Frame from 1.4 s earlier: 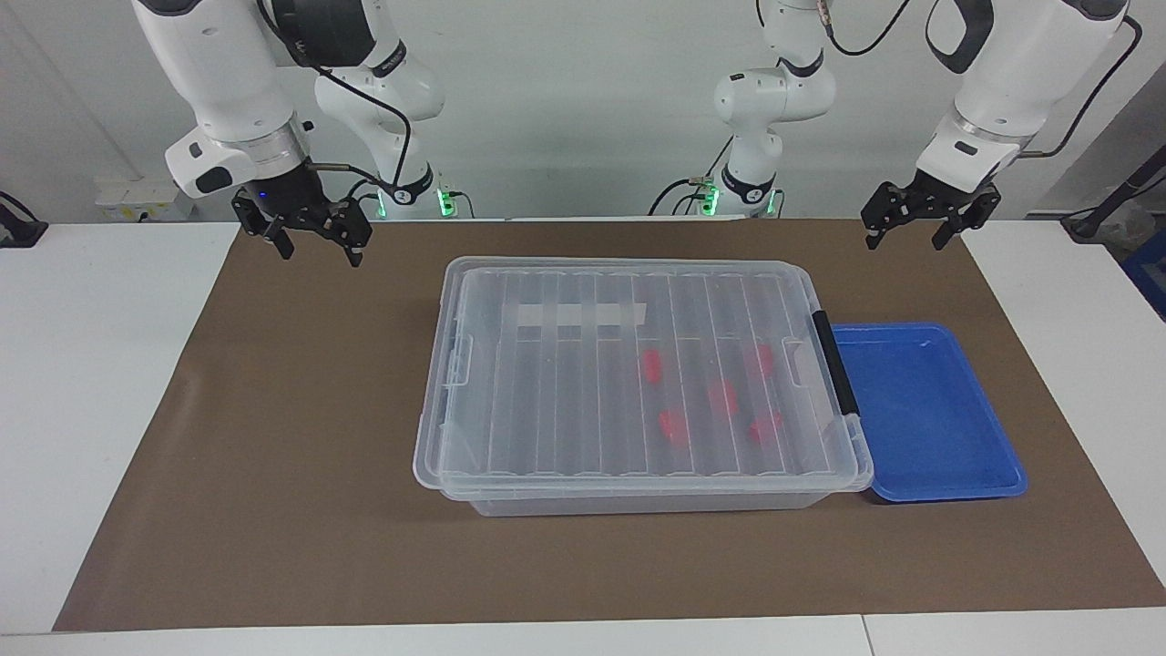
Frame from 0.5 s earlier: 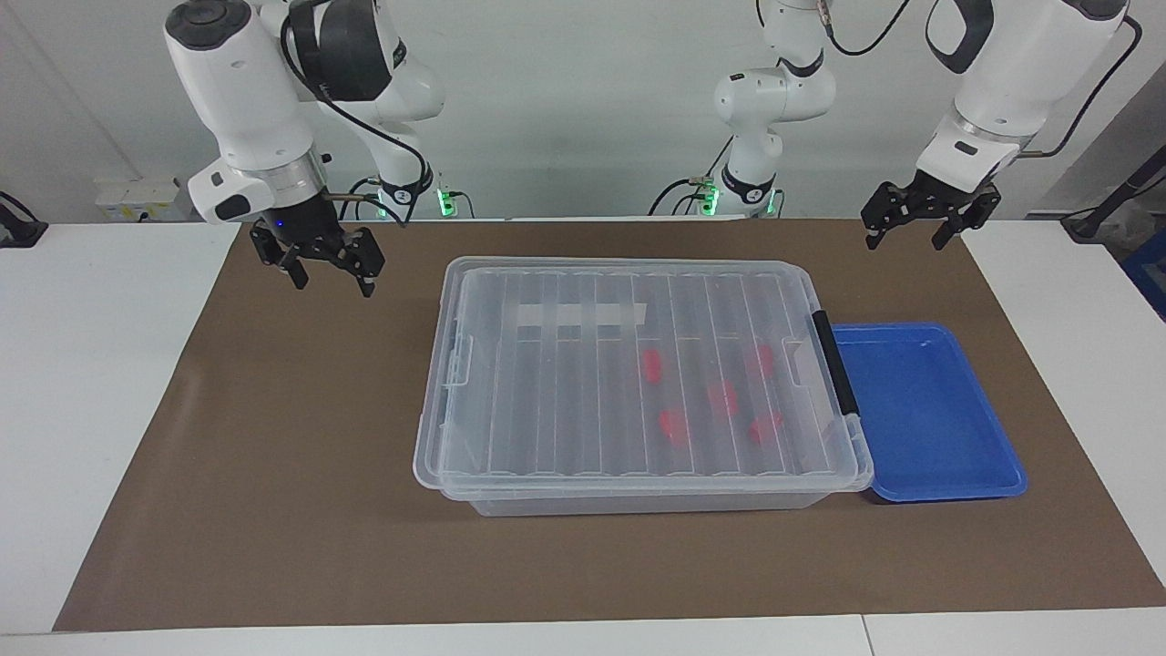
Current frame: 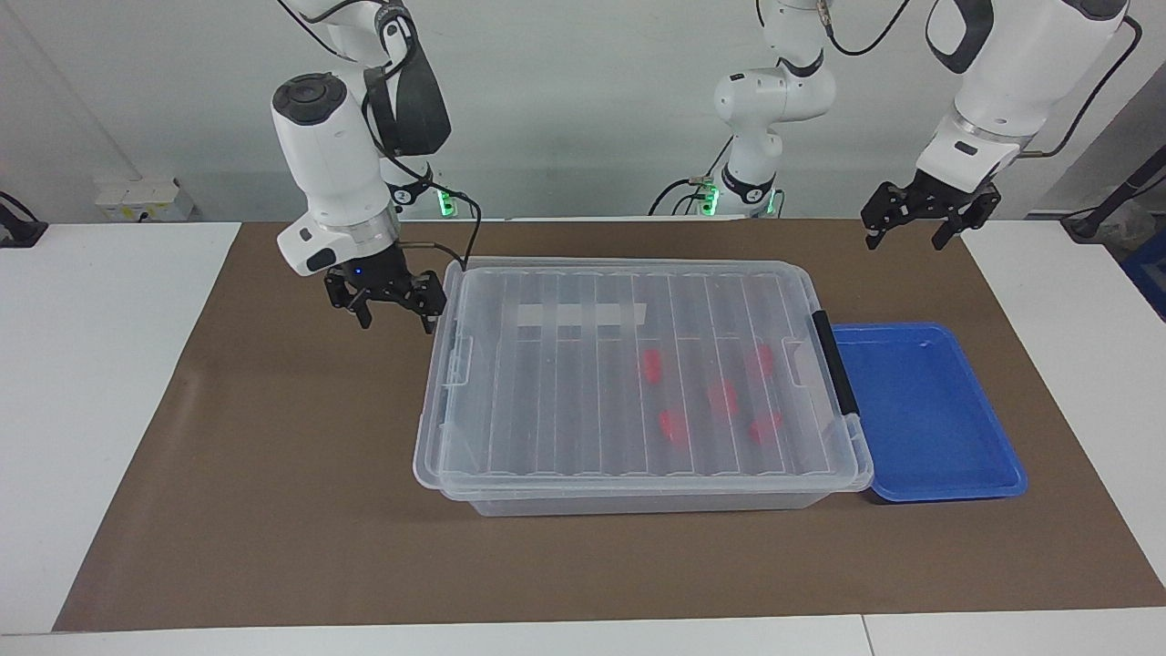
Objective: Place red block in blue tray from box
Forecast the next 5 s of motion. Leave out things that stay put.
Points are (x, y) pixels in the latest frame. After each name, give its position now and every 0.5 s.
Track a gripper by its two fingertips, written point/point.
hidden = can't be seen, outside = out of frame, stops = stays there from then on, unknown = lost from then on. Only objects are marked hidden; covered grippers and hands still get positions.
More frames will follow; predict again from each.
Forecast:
clear plastic lid: (632, 370) (629, 370) (626, 370) (606, 370) (563, 370) (526, 370) (488, 370) stops
robot's left gripper: (874, 244)/(936, 243) (874, 244)/(936, 243) (874, 244)/(936, 243) (874, 244)/(936, 243) (874, 244)/(936, 243) (874, 244)/(936, 243) (868, 243)/(929, 242) (843, 260)/(897, 246) (764, 333)/(814, 318) (722, 382)/(767, 368) (704, 404)/(748, 391)
robot's right gripper: (373, 324)/(431, 329) (389, 324)/(445, 328) (393, 321)/(448, 325) (371, 323)/(425, 327) (317, 331)/(374, 329) (278, 335)/(336, 327) (254, 335)/(314, 326) (251, 334)/(310, 326) (260, 322)/(321, 319) (264, 282)/(328, 286) (250, 263)/(316, 268)

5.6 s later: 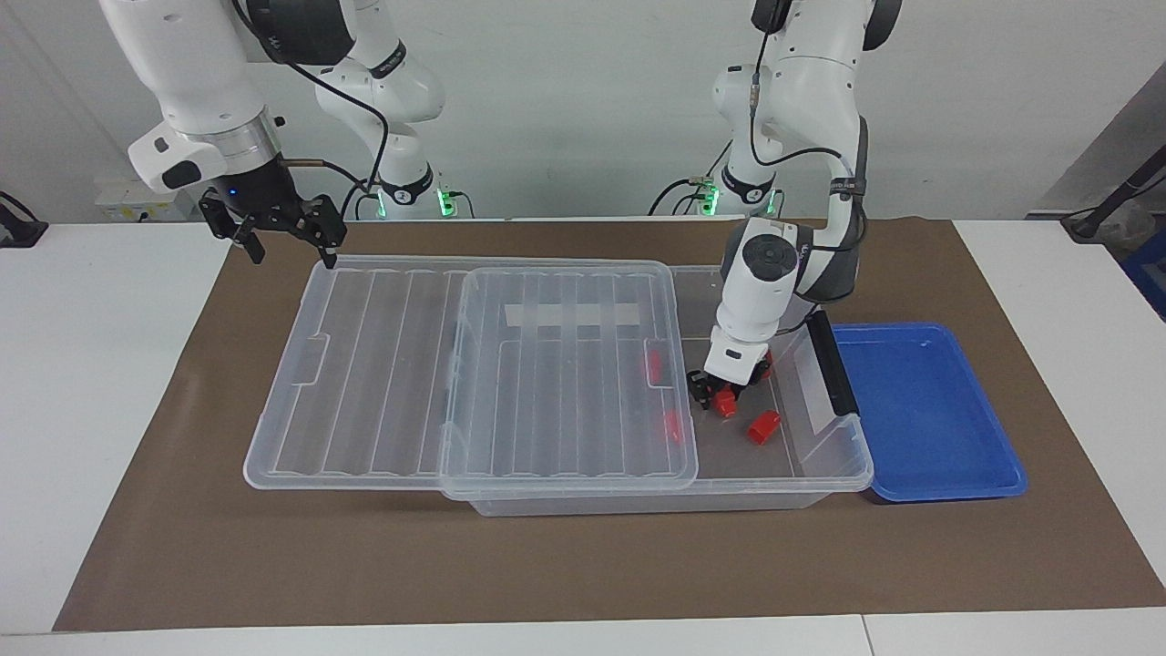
red block: (723, 399) (737, 389) (778, 348) (861, 337) (940, 341) (919, 371) (897, 370) (890, 370) stops
robot's left gripper: (705, 405)/(732, 397) (723, 395)/(739, 389) (773, 340)/(792, 333) (879, 314)/(901, 310) (943, 355)/(964, 354) (904, 373)/(922, 372) (886, 370)/(904, 369) (879, 370)/(896, 369) (869, 370)/(911, 369) (904, 329)/(964, 328) (919, 281)/(984, 279)
robot's right gripper: (262, 258)/(329, 263) (266, 253)/(332, 259) (261, 253)/(327, 259) (261, 253)/(327, 259) (261, 253)/(327, 259) (261, 253)/(327, 260) (260, 253)/(326, 260) (254, 253)/(319, 260) (253, 254)/(318, 262) (254, 259)/(317, 266) (274, 305)/(285, 306)

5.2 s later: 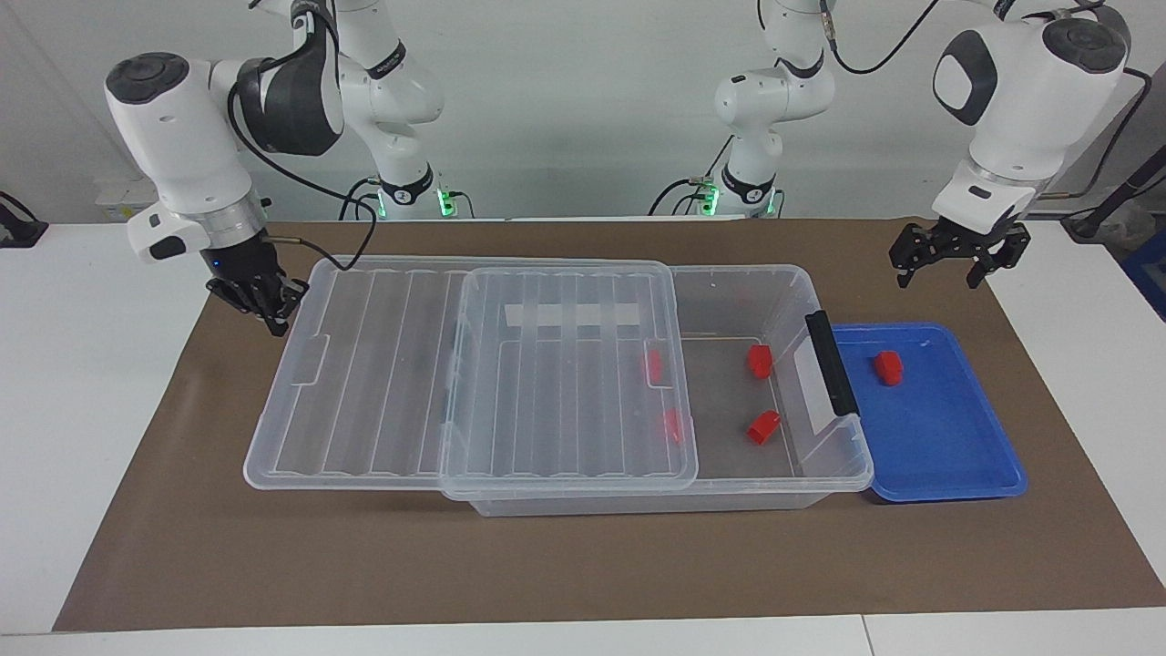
clear plastic lid: (481, 370) (481, 370) (483, 370) (508, 370) (567, 370) (608, 370) (625, 370) (638, 370) stops
robot's left gripper: (908, 282)/(973, 281) (894, 282)/(960, 283) (884, 284)/(951, 286) (834, 287)/(902, 295) (839, 288)/(907, 295) stops
robot's right gripper: (279, 328)/(280, 328) (274, 358)/(274, 358) (276, 359)/(277, 359) (299, 358)/(299, 358) (367, 350)/(368, 350) (418, 341)/(418, 341) (428, 338)/(429, 338) (435, 338)/(435, 338) (431, 337)/(432, 337) (348, 318)/(377, 319) (292, 267)/(358, 270)

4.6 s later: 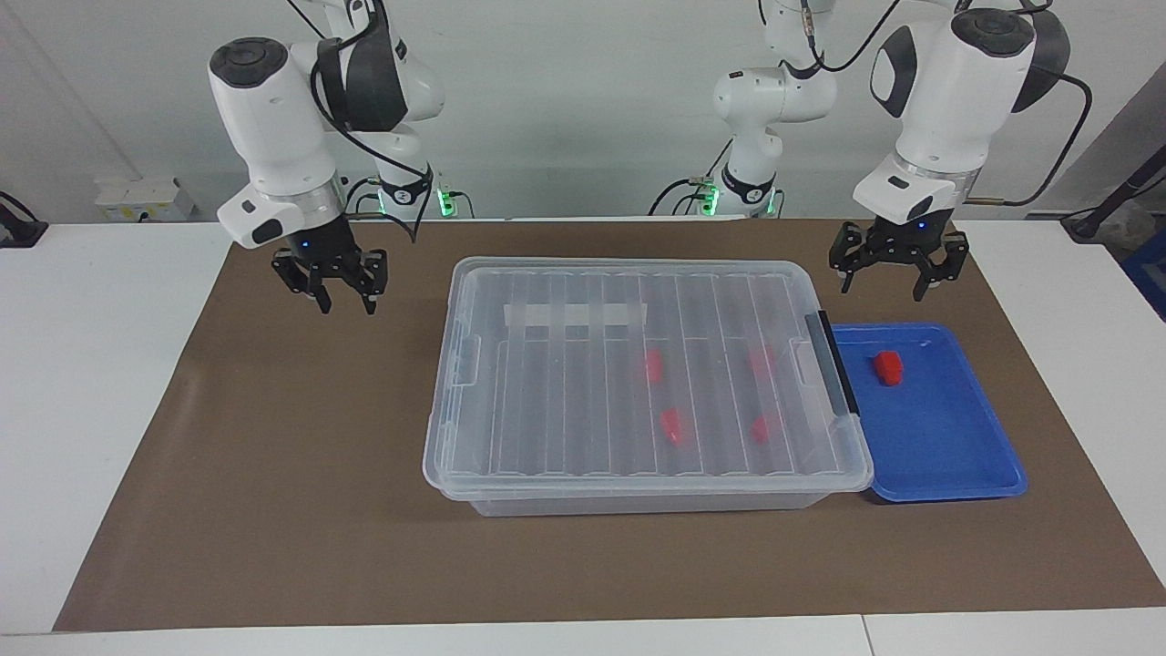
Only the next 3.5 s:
robot's right gripper: (332, 310)/(369, 310) (288, 256)/(354, 259) (284, 252)/(350, 255) stops

